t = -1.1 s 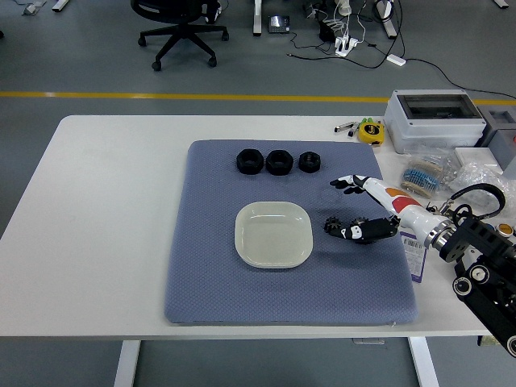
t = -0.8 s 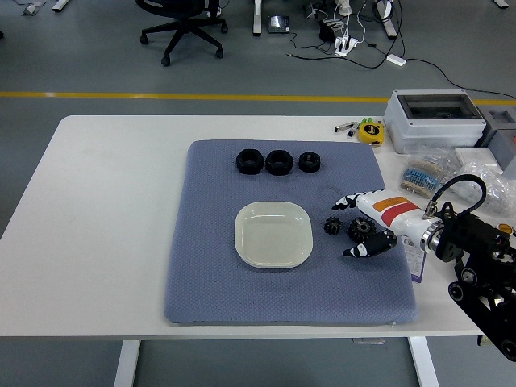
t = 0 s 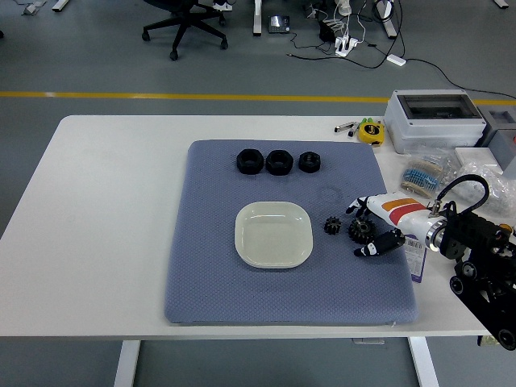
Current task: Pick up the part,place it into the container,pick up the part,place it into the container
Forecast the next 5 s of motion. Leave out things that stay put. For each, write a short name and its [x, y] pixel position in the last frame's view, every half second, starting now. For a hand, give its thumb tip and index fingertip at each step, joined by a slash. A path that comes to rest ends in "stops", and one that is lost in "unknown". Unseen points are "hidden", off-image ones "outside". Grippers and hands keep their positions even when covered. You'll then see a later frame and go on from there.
large black gear: [362, 230] [364, 230] [363, 227] [345, 210] [297, 207] [256, 245] [259, 249] stops
five-fingered robot hand: [355, 252]/[347, 212] [360, 241]/[357, 218] [358, 239]/[355, 215] [340, 224]/[339, 198] [294, 217]/[293, 188] [268, 228]/[267, 196] [280, 218]/[285, 157] [310, 226]/[311, 184] [320, 231]/[326, 207] [324, 233]/[329, 214] [325, 236]/[333, 220]

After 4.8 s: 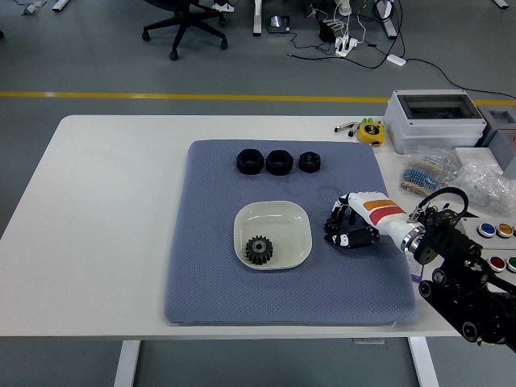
small black gear: [332, 227] [336, 231] [338, 233] [334, 221] [298, 204] [285, 229] [282, 240] stops
five-fingered robot hand: [326, 237]/[331, 219] [323, 235]/[336, 223] [320, 234]/[339, 225] [316, 221]/[336, 213] [279, 204]/[301, 196] [267, 216]/[285, 200] [273, 210]/[289, 190] [324, 174]/[332, 168] [402, 140]/[386, 141] [428, 135]/[409, 134] [438, 136]/[422, 137]

